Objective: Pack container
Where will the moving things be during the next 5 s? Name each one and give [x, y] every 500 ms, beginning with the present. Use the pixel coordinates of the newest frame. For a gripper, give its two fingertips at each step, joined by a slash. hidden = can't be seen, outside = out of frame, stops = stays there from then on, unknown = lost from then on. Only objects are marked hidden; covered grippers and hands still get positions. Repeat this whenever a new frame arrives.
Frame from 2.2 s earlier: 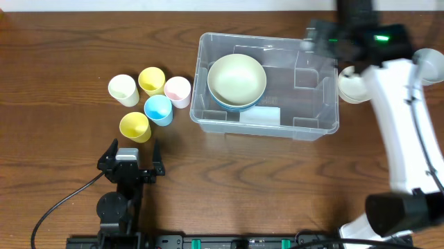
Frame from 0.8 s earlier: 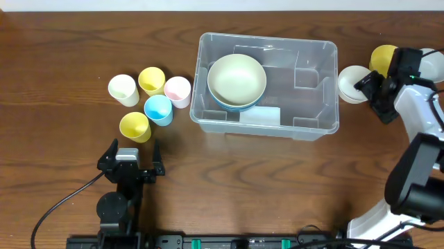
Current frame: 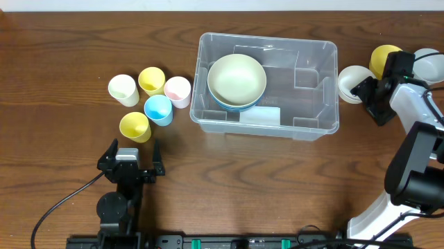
small white bowl: [357, 84] [357, 92] [359, 98] [359, 72] [318, 50] [293, 71] [286, 80] stops
robot's right gripper: [357, 95]/[374, 115] [357, 102]/[369, 116] [368, 115]/[368, 115] [393, 76]/[393, 76] [326, 60]/[326, 60] [306, 81]/[306, 81] [294, 81]/[308, 90] [293, 58]/[321, 71] [394, 40]/[422, 69] [384, 74]/[405, 100] [395, 69]/[409, 98]

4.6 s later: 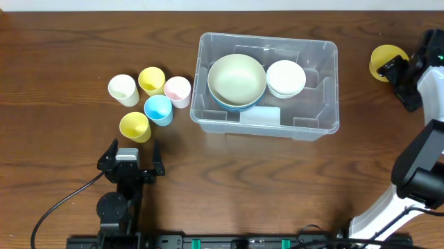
small yellow bowl: [389, 63] [389, 63] [389, 63] [389, 63] [389, 63] [388, 67] [390, 77] [394, 80] [407, 52] [362, 54] [318, 56]
robot's right gripper: [387, 74]/[407, 100] [394, 73]/[407, 101] [400, 85]/[412, 114] [395, 69]/[403, 98] [396, 75]/[405, 103] [395, 83]/[404, 110] [397, 93]/[401, 105] [397, 104]/[397, 104] [413, 67]/[413, 67] [338, 30]/[338, 30] [305, 58]/[305, 58]

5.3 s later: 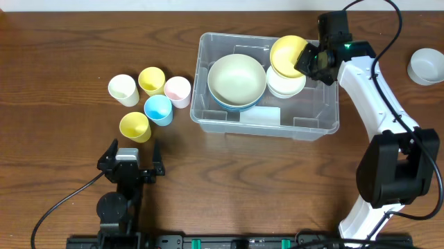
small yellow bowl: [291, 57] [287, 69] [286, 77] stops
robot's right gripper: [304, 68]/[304, 68] [299, 78]/[301, 79] [295, 75]/[305, 81] [303, 28]/[331, 41] [431, 32]/outside [430, 85]/outside [443, 93]/outside [407, 86]/[423, 108] [413, 31]/[442, 55] [433, 61]/outside [432, 60]/outside

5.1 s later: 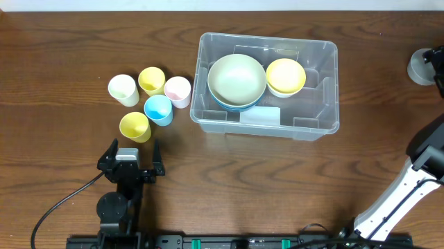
small grey bowl: [427, 66] [427, 66] [427, 66] [427, 66] [427, 66] [426, 72] [427, 77] [412, 60] [341, 0] [322, 23] [302, 45]
robot's right gripper: [430, 63]/[443, 92] [432, 68]/[443, 96] [434, 69]/outside [433, 77]/[443, 104] [435, 81]/[443, 101] [432, 87]/[439, 105] [435, 96]/[435, 96] [438, 70]/[438, 70] [347, 10]/[347, 10] [298, 46]/[298, 46] [302, 62]/[302, 62]

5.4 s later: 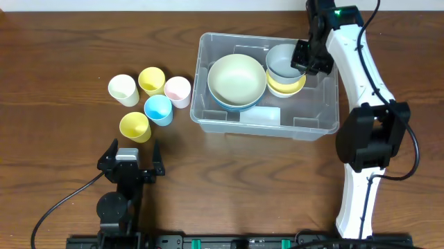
small yellow bowl: [286, 77] [288, 78] [292, 80] stops
small grey bowl: [286, 64] [287, 75] [292, 78] stops
robot's left gripper: [118, 140]/[155, 140] [118, 140]/[155, 140] [118, 140]/[155, 140] [118, 140]/[155, 140] [118, 140]/[155, 140] [118, 140]/[155, 140] [118, 140]/[155, 140] [118, 140]/[155, 140] [128, 134]/[165, 139] [120, 107]/[161, 115] [100, 114]/[131, 98]
robot's right gripper: [302, 73]/[302, 73] [298, 81]/[300, 81] [288, 77]/[309, 85] [290, 58]/[321, 69] [296, 46]/[329, 58] [380, 49]/[412, 72] [375, 65]/[404, 86] [371, 71]/[400, 91] stops

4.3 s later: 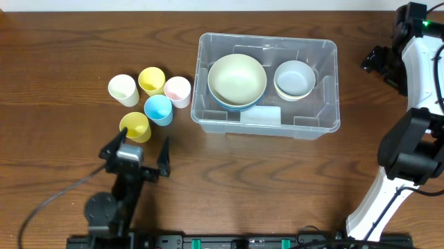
yellow cup: [135, 127] [135, 127] [135, 127] [135, 127] [135, 127] [134, 129] [137, 120] [141, 112] [157, 105] [213, 102] [217, 90]
robot's left gripper: [126, 127]/[165, 135] [122, 99]/[159, 98] [99, 118]/[127, 98] [107, 148]/[126, 120] [113, 156]/[131, 129] [122, 148]/[128, 138] [124, 137]/[124, 137] [102, 124]/[103, 123] [157, 103]/[158, 103] [201, 102]/[201, 102] [200, 82]/[201, 82]

